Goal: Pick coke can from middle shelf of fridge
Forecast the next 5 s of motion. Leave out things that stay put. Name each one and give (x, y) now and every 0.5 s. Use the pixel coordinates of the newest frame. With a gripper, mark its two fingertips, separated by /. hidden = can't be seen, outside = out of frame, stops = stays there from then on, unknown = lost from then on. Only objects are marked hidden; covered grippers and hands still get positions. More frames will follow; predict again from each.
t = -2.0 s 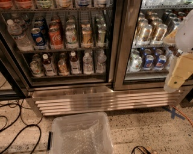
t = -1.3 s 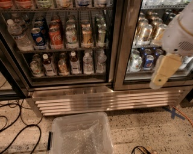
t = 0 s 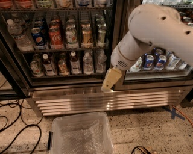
robot gripper with yellow fingers: (104, 90)/(114, 54) (90, 86)/(101, 53) (86, 85)/(97, 53) (78, 81)/(90, 50) (68, 74)/(82, 46) (67, 73)/(81, 45) (62, 75)/(76, 47) (55, 68)/(70, 44) (51, 66)/(67, 42) (47, 64)/(65, 40) (42, 58)/(59, 35)

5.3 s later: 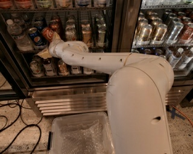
robot gripper with yellow fingers: (38, 54)/(55, 32) (36, 54)/(54, 31) (36, 56)/(54, 31) (36, 56)/(52, 31) (39, 56)/(57, 30) (41, 51)/(57, 29) (43, 47)/(56, 29) (44, 45)/(55, 30) (46, 43)/(54, 30) (46, 43)/(54, 30) (45, 41)/(54, 30)

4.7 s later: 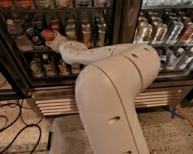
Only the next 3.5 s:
robot gripper with yellow fingers: (46, 43)/(54, 30) (45, 41)/(55, 29) (45, 40)/(57, 30) (46, 41)/(59, 32) (46, 42)/(59, 33) stops

